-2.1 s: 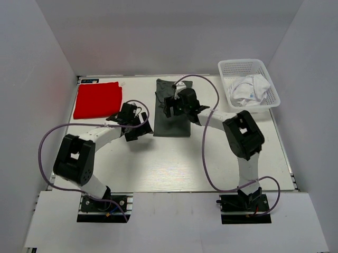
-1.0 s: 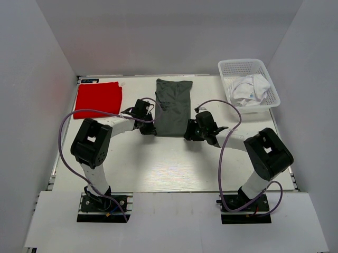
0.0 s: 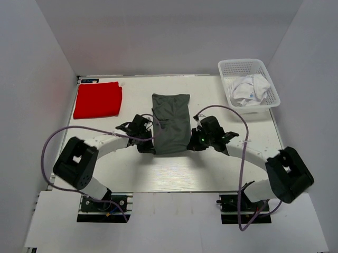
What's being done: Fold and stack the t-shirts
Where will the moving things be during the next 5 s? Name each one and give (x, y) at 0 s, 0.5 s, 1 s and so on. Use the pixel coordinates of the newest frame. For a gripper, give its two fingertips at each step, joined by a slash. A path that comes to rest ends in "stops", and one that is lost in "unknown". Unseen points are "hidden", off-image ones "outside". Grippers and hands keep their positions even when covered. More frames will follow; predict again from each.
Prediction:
dark grey t-shirt: (171, 124) (173, 132) (172, 128) (172, 123) (173, 117) (175, 113) (175, 113) (170, 135) (170, 141) stops
robot's left gripper: (154, 151)/(154, 151) (154, 141)/(154, 141) (152, 123)/(152, 123) (154, 109)/(154, 109) (158, 97)/(158, 97) (150, 87)/(165, 82) (161, 114)/(174, 110) (150, 143)/(164, 139) (149, 122)/(162, 119) (154, 126)/(159, 126) (151, 126)/(160, 124)
robot's right gripper: (188, 147)/(188, 147) (192, 146)/(192, 146) (191, 130)/(191, 130) (192, 119)/(192, 119) (193, 106)/(193, 106) (188, 95)/(200, 95) (176, 115)/(187, 114) (175, 147)/(185, 144) (182, 128)/(196, 126) (185, 123)/(194, 123) (183, 124)/(191, 124)

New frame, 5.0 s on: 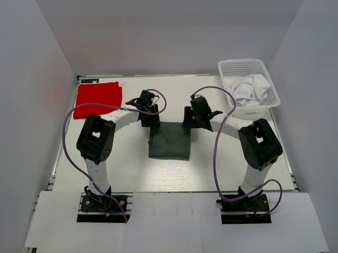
dark grey t-shirt: (170, 141) (170, 141) (170, 141) (169, 139) (168, 139) (167, 137) (167, 137) (166, 136) (158, 132) (139, 117) (118, 96)
robot's left gripper: (151, 126)/(160, 124) (153, 124)/(161, 122) (159, 126)/(159, 126) (154, 121)/(154, 121) (152, 124)/(152, 124) (141, 121)/(157, 117) (141, 134)/(157, 131) (150, 133)/(158, 133) (148, 128)/(148, 128) (129, 105)/(129, 105) (113, 84)/(113, 84)
robot's right gripper: (183, 124)/(191, 124) (185, 124)/(189, 124) (187, 124)/(187, 124) (185, 121)/(185, 121) (183, 120)/(184, 120) (179, 113)/(193, 113) (184, 122)/(199, 122) (186, 122)/(200, 122) (192, 124)/(207, 125) stops

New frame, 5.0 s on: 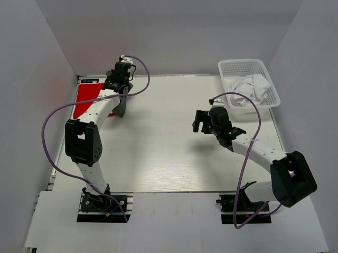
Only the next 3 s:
dark grey t-shirt: (118, 96) (115, 92) (109, 96) (103, 97) (100, 98) stops
robot's left gripper: (113, 85)/(113, 85) (110, 79)/(110, 79) (100, 85)/(100, 85) (91, 89)/(91, 89) (73, 85)/(90, 85) (101, 96)/(118, 91) (131, 128)/(146, 125)
robot's right gripper: (194, 124)/(209, 124) (193, 124)/(209, 124) (193, 125)/(209, 125) (192, 125)/(208, 125) (192, 124)/(207, 124) (194, 126)/(209, 125) (198, 140)/(212, 140)

